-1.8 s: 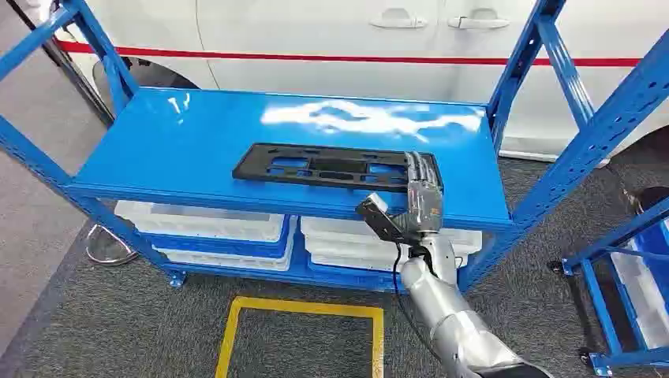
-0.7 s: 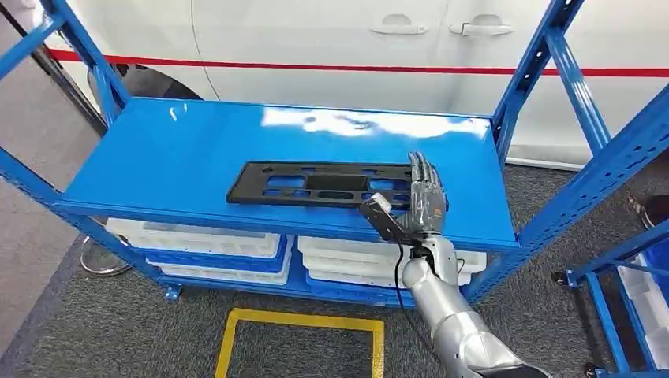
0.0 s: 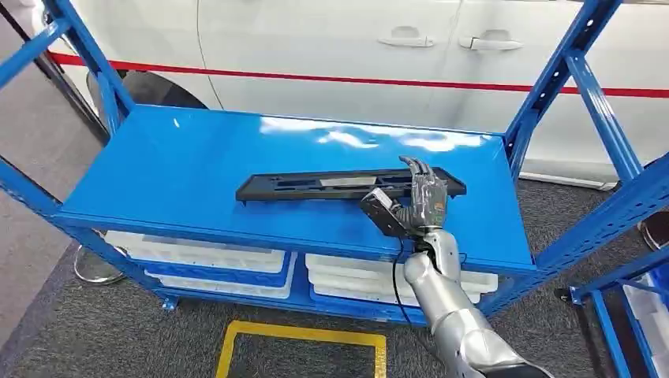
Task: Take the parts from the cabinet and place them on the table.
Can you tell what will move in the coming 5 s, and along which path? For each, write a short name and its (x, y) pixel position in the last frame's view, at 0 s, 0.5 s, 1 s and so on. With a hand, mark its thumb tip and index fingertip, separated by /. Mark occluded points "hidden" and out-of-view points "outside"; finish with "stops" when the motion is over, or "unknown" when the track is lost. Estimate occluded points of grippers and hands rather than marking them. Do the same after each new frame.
black plastic bracket: (351, 185) (353, 180) (349, 185) (314, 207) (283, 217) (264, 217) (259, 211) (256, 206) (253, 196) (261, 192) (269, 190)
grey robot hand: (399, 194)/(400, 158) (396, 182)/(397, 162) (386, 174)/(386, 157) (349, 181)/(343, 166) (310, 189)/(302, 175) (281, 193)/(272, 180) (274, 187)/(266, 176) (273, 176)/(266, 165) (274, 163)/(267, 151) (283, 159)/(276, 146) (291, 158)/(284, 146)

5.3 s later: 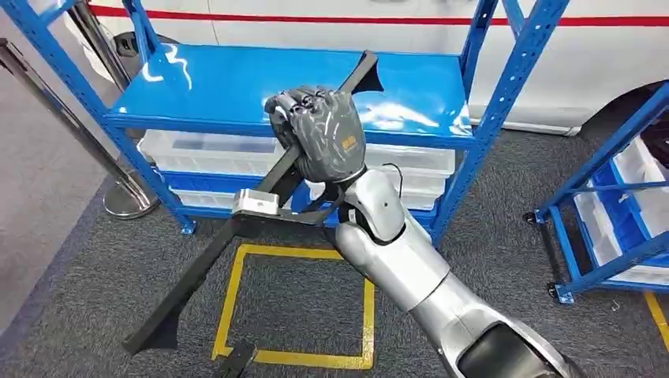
black plastic bracket: (271, 190) (272, 189) (275, 195) (278, 205) (281, 213) (283, 205) (284, 188) (285, 190) (285, 192) (287, 197) (287, 202)
grey robot hand: (294, 158)/(287, 147) (295, 157)/(289, 146) (297, 164)/(290, 152) (298, 174)/(290, 162) (299, 183)/(290, 170) (301, 175)/(292, 163) (303, 159)/(295, 146) (303, 158)/(295, 146) (303, 157)/(295, 146) (306, 160)/(297, 149) (307, 163)/(299, 153)

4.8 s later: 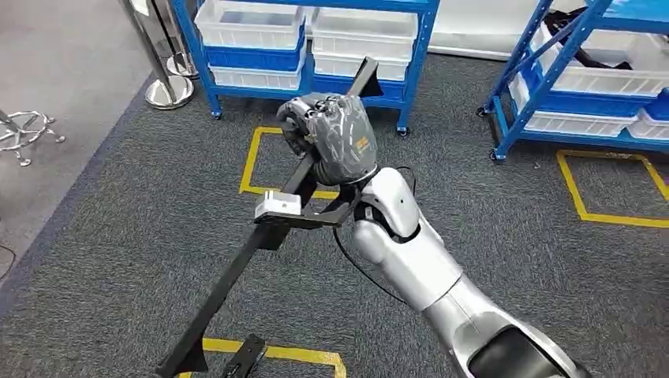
black plastic bracket: (289, 202) (286, 203) (283, 204) (280, 206) (278, 204) (276, 200) (284, 213) (281, 209) (279, 210) (275, 212) (272, 212)
grey robot hand: (308, 163)/(300, 152) (306, 164)/(297, 154) (303, 166)/(294, 155) (301, 167)/(292, 157) (299, 165)/(290, 154) (299, 160)/(290, 148) (307, 171)/(296, 159) (302, 171)/(289, 160) (300, 173)/(287, 163) (294, 177)/(281, 167) (290, 179)/(277, 169)
human hand on the right: outside outside outside (594, 356)/(577, 362) (573, 329)/(557, 340) (536, 257)/(512, 270) (491, 220)/(467, 229) (445, 256)/(428, 268) (413, 269)/(399, 285) (371, 267)/(362, 286) (336, 262)/(328, 280)

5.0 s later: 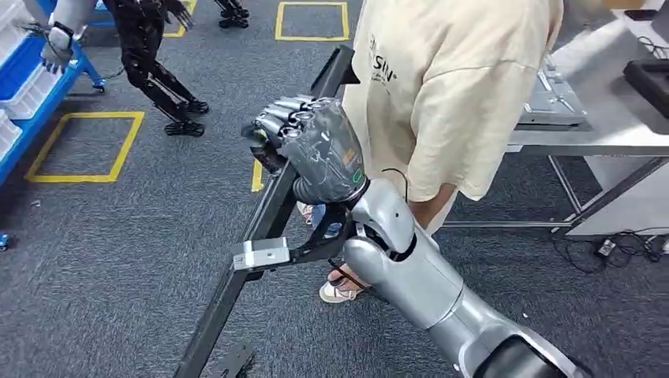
black plastic bracket: (272, 212) (264, 217) (275, 219) (278, 215) (277, 212) (282, 209) (285, 211) (315, 197) (345, 183) (388, 168) (455, 153)
grey robot hand: (290, 179)/(277, 169) (291, 184)/(276, 175) (294, 184)/(281, 173) (300, 179)/(289, 169) (299, 176)/(289, 165) (306, 173)/(296, 162) (307, 175)/(298, 163) (341, 164)/(332, 151) (374, 152)/(366, 138) (424, 142)/(419, 126) (513, 135)/(506, 117)
human hand on the right: (336, 262)/(328, 280) (299, 261)/(292, 277) (316, 220)/(322, 234) (245, 196)/(253, 202) (154, 227)/(164, 231) (115, 246)/(127, 249) (69, 289)/(84, 289) outside outside outside outside
human hand on the left: outside outside (226, 127)/(232, 134) (160, 92)/(166, 99) outside outside outside outside outside outside outside

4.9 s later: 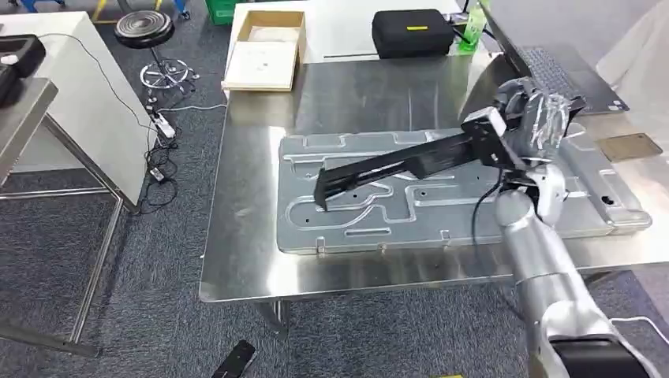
black plastic bracket: (452, 152) (470, 155) (491, 170) (512, 185) (521, 190) (535, 194) (574, 174) (600, 160) (596, 164) (593, 167) (599, 182)
grey robot hand: (507, 132)/(501, 114) (537, 147)/(529, 128) (555, 155)/(548, 134) (572, 162)/(567, 139) (590, 168)/(593, 133) (589, 165)/(619, 130) outside outside outside outside (436, 317)/(522, 226)

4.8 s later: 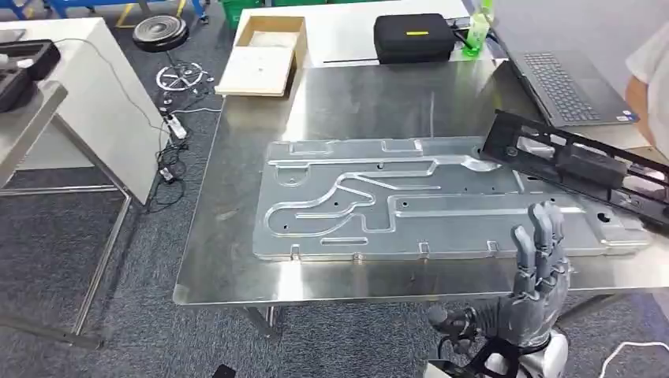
black plastic bracket: (591, 169) (611, 200) (632, 232) hidden hidden hidden hidden hidden hidden hidden hidden
grey robot hand: (433, 314)/(520, 228) (442, 321)/(526, 223) (451, 327)/(532, 218) (459, 333)/(545, 227) (468, 339)/(557, 235) (465, 342)/(550, 237) (464, 343)/(547, 236) (465, 341)/(550, 232) (467, 337)/(553, 229) (467, 332)/(552, 223) (465, 330)/(548, 223)
human hand on the right: outside outside (0, 274)/(10, 280) (34, 276)/(50, 280) (69, 279)/(89, 281) (108, 229)/(124, 235) (164, 202)/(177, 210) (244, 207)/(255, 218) (268, 188)/(276, 203) (336, 185)/(343, 199) (373, 191)/(378, 207)

